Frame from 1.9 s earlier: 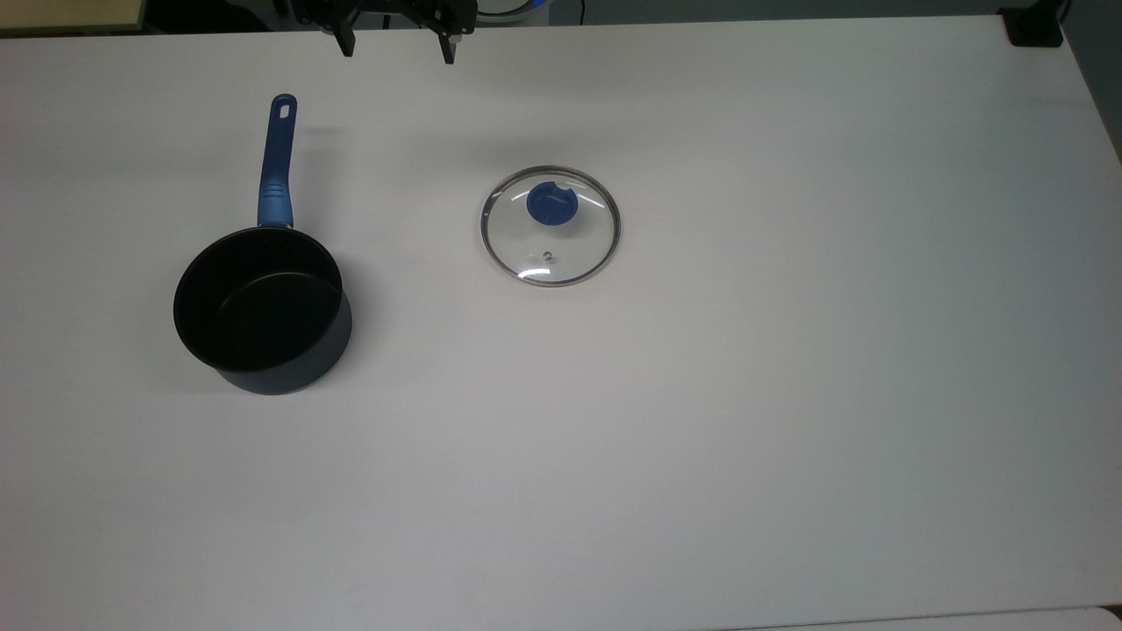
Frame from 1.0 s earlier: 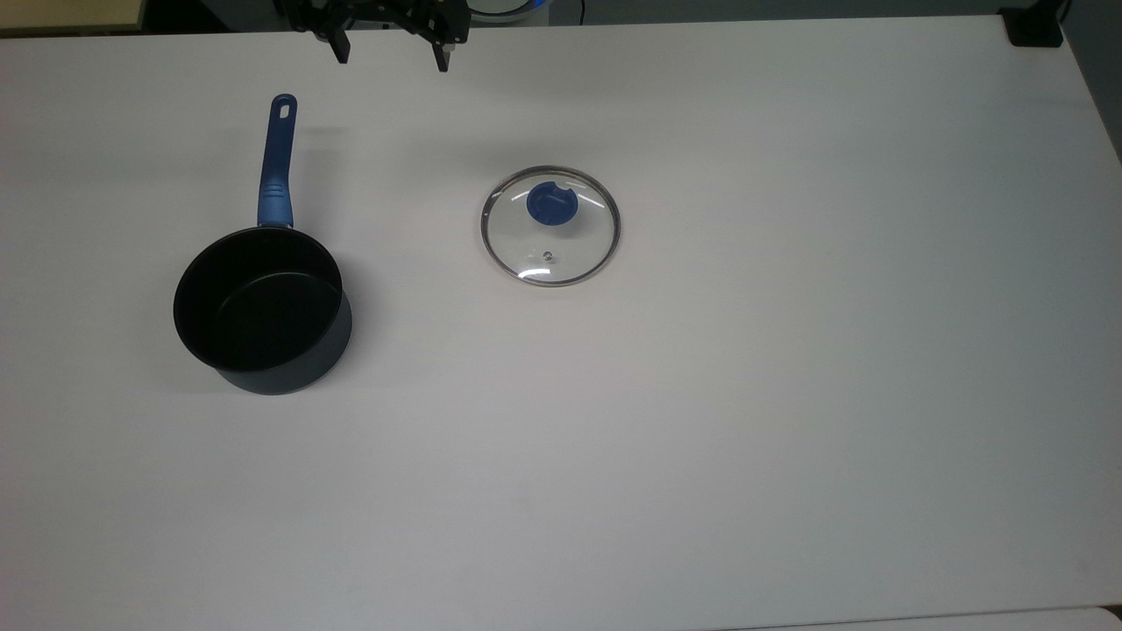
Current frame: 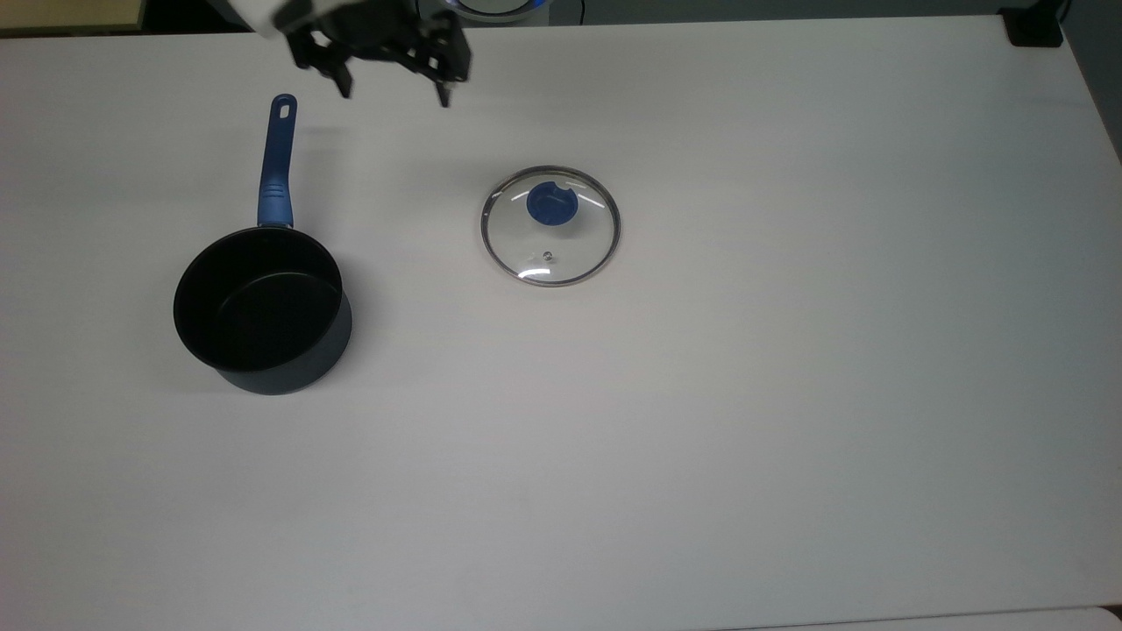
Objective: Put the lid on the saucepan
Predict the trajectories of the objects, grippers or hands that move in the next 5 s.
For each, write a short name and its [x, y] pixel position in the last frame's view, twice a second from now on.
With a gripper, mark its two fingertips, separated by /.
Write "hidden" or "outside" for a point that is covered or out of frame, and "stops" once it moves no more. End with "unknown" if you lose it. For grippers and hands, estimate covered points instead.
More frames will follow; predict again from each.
glass lid with blue knob: [550, 224] [550, 224] [550, 224] [550, 225] [549, 226] [549, 226] [547, 226] [543, 226] [538, 216] [494, 204] [421, 216]
gripper: [355, 98]/[443, 102] [436, 148]/[519, 152] [493, 174]/[570, 180] [508, 199]/[582, 205] [517, 212]/[588, 220] [514, 213]/[586, 223] [516, 213]/[586, 222] [528, 217]/[577, 224] [525, 210]/[574, 218] [474, 178]/[527, 192] [400, 185]/[454, 205]

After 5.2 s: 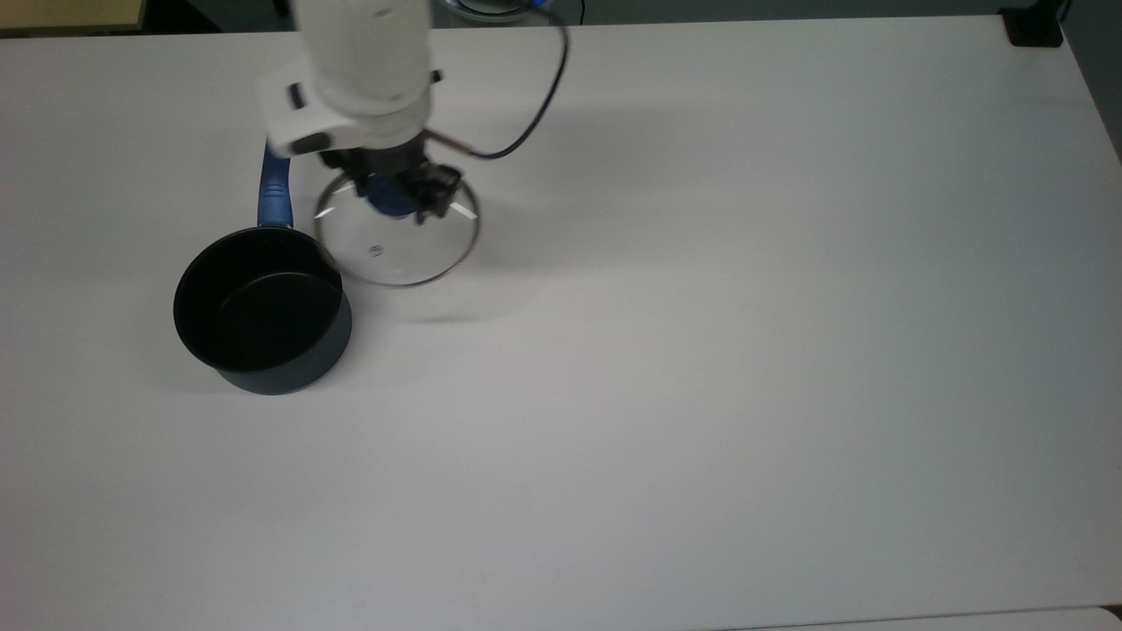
glass lid with blue knob: [396, 224] [295, 236] [284, 238] [272, 248] [254, 261] [247, 277] [238, 285] [247, 289] [260, 292] [268, 283] [266, 278]
gripper: [372, 198]/[424, 220] [271, 207]/[318, 238] [265, 210]/[308, 245] [256, 217]/[299, 252] [229, 232]/[271, 268] [229, 248]/[270, 284] [222, 253]/[261, 289] [231, 260]/[271, 296] [244, 264]/[283, 299] [251, 255]/[288, 290] [249, 249]/[284, 285]

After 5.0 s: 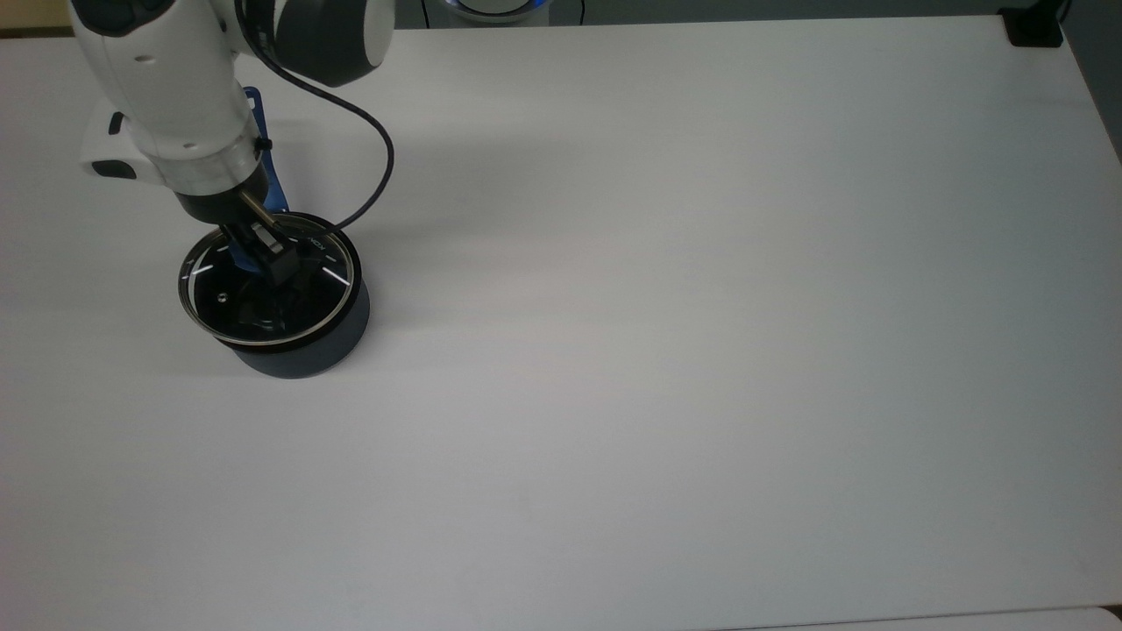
gripper: [249, 250]/[284, 286] [247, 245]/[282, 281] [251, 240]/[286, 276] [255, 240]/[292, 278] [251, 234]/[303, 286] [247, 234]/[297, 285] [236, 252]/[279, 302] [244, 237]/[299, 280] [210, 138]/[291, 165] [337, 80]/[428, 88] [346, 63]/[437, 71]

